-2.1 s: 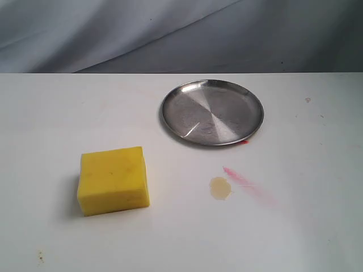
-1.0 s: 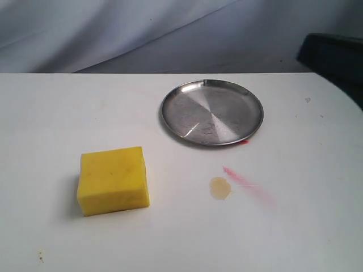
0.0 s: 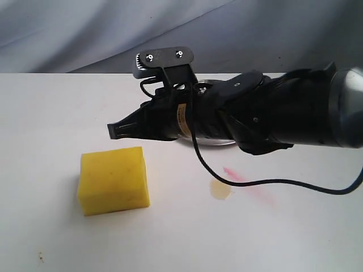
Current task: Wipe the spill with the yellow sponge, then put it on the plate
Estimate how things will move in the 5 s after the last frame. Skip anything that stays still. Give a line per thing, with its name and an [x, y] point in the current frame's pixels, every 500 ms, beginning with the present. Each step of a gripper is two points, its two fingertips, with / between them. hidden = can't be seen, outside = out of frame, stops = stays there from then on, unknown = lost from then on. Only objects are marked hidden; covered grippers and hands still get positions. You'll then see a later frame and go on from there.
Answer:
yellow sponge: [113, 181] [113, 181] [113, 181] [113, 182] [153, 178] [221, 174] [258, 178] [171, 181] [123, 194] [202, 196] [323, 182]
robot's right gripper: [134, 119]/[134, 119] [216, 66]/[216, 66] [156, 170]/[162, 168] [106, 169]/[142, 165] [123, 173]/[139, 169] [225, 162]/[234, 159] [275, 171]/[283, 170] [157, 173]/[164, 171] [110, 189]/[117, 186] [212, 187]/[219, 186] [328, 182]/[336, 183]

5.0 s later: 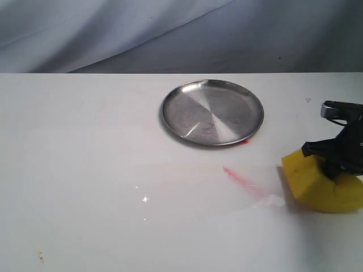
yellow sponge: [323, 182] [239, 175] [230, 186] [221, 198] [293, 190] [227, 191] [238, 174] [272, 104] [230, 59] [213, 93] [207, 104]
robot's right gripper: [328, 182]/[336, 183] [239, 169]/[245, 168] [140, 188]/[146, 185] [222, 192]/[227, 190] [303, 187]/[309, 187] [166, 182]/[171, 180] [273, 184]/[279, 182] [269, 88]/[275, 87] [235, 54]/[240, 54] [214, 87]/[223, 88] [202, 74]/[229, 79]

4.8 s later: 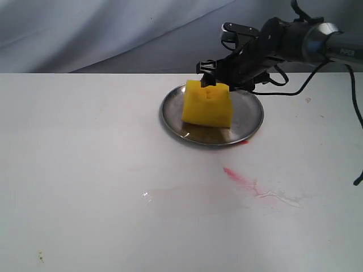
robot's right gripper: [202, 84]/[228, 88] [224, 68]/[235, 69] [303, 123]/[304, 123] outside outside outside stops

